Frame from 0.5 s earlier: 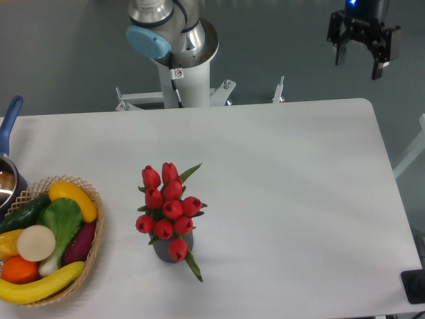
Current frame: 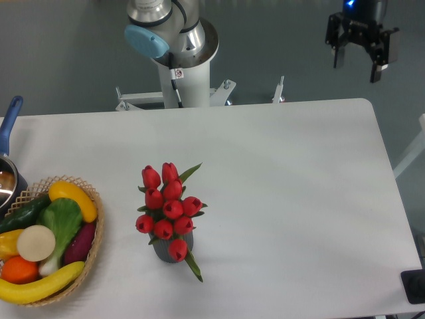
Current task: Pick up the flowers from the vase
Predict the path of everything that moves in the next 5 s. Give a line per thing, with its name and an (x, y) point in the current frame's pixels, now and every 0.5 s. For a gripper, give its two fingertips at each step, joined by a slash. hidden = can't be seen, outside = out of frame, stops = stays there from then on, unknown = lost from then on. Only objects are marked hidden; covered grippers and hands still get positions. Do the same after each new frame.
gripper: (377, 77)/(342, 65) (358, 98)/(316, 87) (319, 125)/(276, 111) (257, 151)/(219, 130) (223, 174)/(189, 149) (210, 201)/(179, 173) (203, 219)/(173, 190) (189, 229)/(161, 198) (180, 229)/(154, 199) (174, 228)/(156, 207) (170, 224)/(160, 212)

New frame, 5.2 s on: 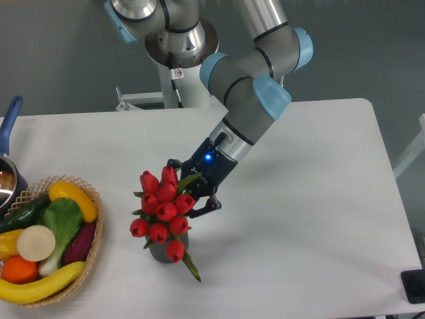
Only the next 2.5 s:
red tulip bouquet: (164, 213) (163, 201) (172, 188) (193, 173) (210, 163) (220, 157)
gripper: (172, 223)/(161, 211) (166, 215)/(154, 202) (167, 199)/(153, 186) (187, 188)/(171, 175) (201, 183)/(183, 170) (207, 180)/(188, 167)

